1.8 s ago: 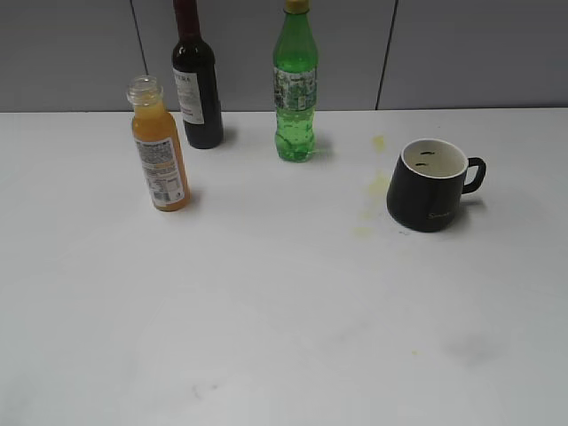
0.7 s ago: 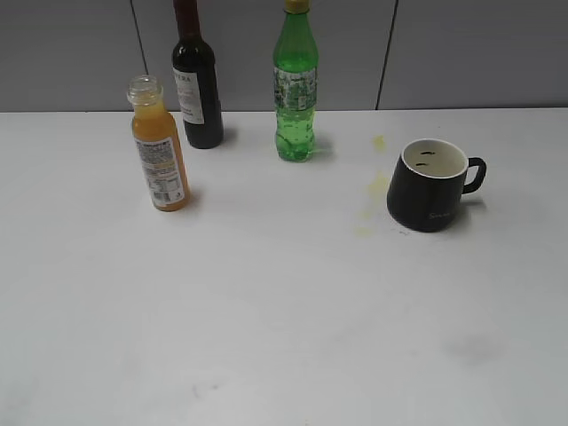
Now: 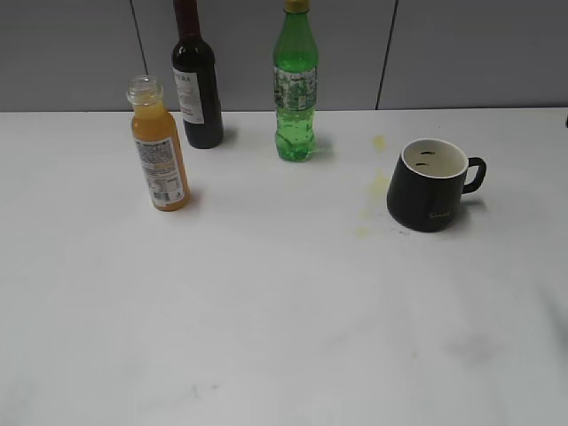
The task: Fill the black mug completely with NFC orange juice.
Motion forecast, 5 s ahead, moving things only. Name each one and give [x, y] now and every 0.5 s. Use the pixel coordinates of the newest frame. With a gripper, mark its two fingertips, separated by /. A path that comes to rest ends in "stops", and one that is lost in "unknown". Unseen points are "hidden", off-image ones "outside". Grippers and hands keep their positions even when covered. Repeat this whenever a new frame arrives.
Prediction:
black mug: [431, 185] [431, 185] [431, 185] [431, 185] [431, 185] [431, 185] [431, 185] [433, 187] [431, 195] [372, 213] [279, 234]
robot's right gripper: outside [521, 138]/outside [493, 188]/[551, 183] [510, 183]/[566, 178] [495, 182]/[546, 176] [487, 176]/[535, 170] [475, 172]/[518, 165] [473, 167]/[487, 164] [480, 167]/[482, 167] [406, 156]/[408, 156] [318, 191]/[320, 191]

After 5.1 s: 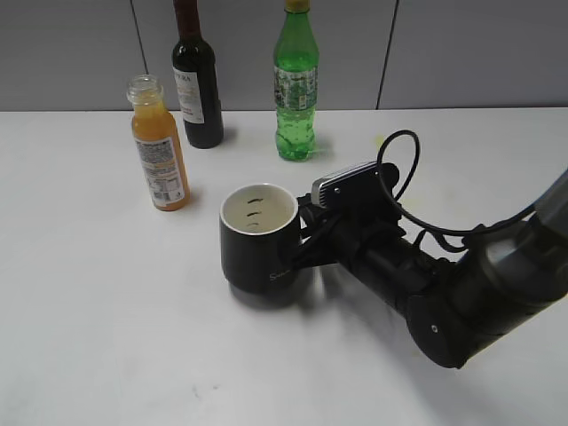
robot's right gripper: [311, 195]/[313, 194] [311, 207]/[313, 206] [310, 216]/[321, 213] [311, 233]/[349, 221] [339, 242]/[381, 228] [366, 199]/[415, 187] [378, 267]/[425, 248] [439, 326]/[487, 296] outside outside outside

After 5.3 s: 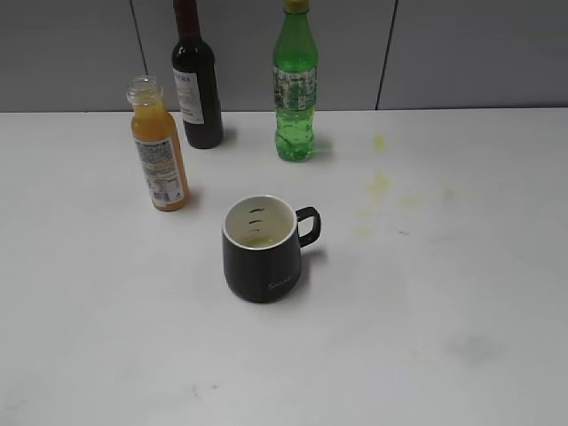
robot's left gripper: outside outside outside outside outside outside outside [46, 145]/[97, 161] [113, 163]/[156, 179] [147, 145]/[186, 160] [166, 144]/[197, 159]

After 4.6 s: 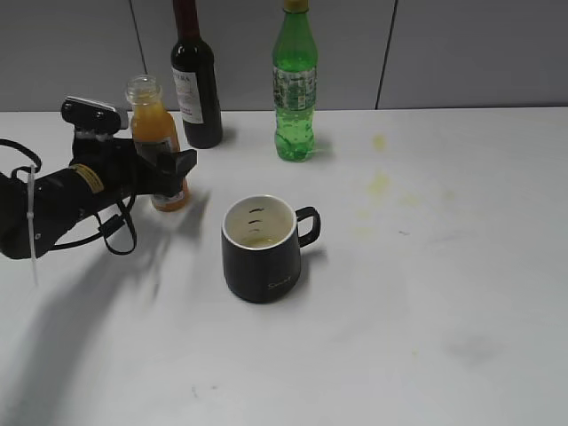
orange juice bottle: [159, 146] [159, 144] [161, 139] [175, 138] [188, 143] [196, 150] [202, 155] [204, 153] stops
robot's left gripper: [156, 140]/[193, 157] [169, 146]/[195, 159] [172, 146]/[198, 160] [185, 132]/[210, 154] [200, 142]/[223, 167] [213, 143]/[231, 175] [212, 138]/[225, 174] [211, 130]/[221, 167] [212, 126]/[220, 164] [215, 128]/[223, 164] [211, 116]/[219, 152]

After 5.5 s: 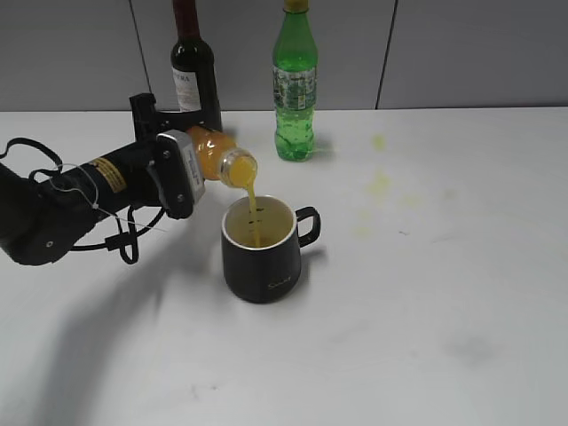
orange juice bottle: [208, 152] [208, 153] [209, 154] [209, 154] [210, 154] [211, 154] [211, 153] [212, 151] [212, 151] [212, 147] [212, 139]
robot's left gripper: [211, 112]/[217, 147] [212, 112]/[217, 147] [213, 113]/[215, 147] [212, 108]/[214, 141] [212, 103]/[213, 136] [212, 103]/[212, 135] [213, 100]/[212, 131] [213, 98]/[211, 128] [214, 97]/[210, 125] [218, 96]/[214, 124] [223, 88]/[217, 115]

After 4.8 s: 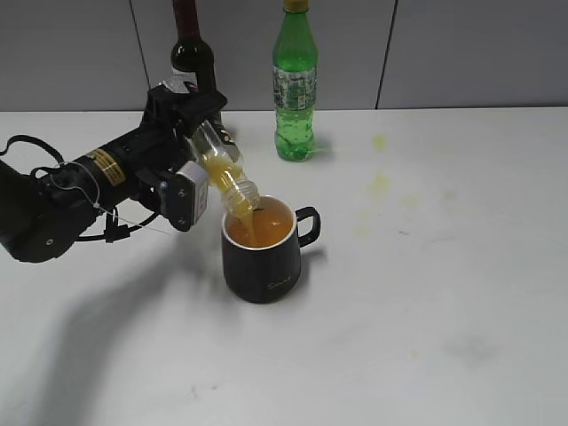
orange juice bottle: [211, 146] [212, 133] [209, 126] [211, 124] [196, 114] [146, 92] [106, 119] [112, 124] [120, 123] stops
robot's left gripper: [222, 98]/[217, 125] [224, 85]/[218, 111] [225, 80]/[216, 104] [223, 78]/[217, 105] [214, 85]/[229, 122] [141, 92]/[175, 104] [103, 134]/[136, 137] [120, 131]/[150, 136] [112, 137]/[156, 144] [102, 160]/[148, 164] [69, 180]/[118, 185]

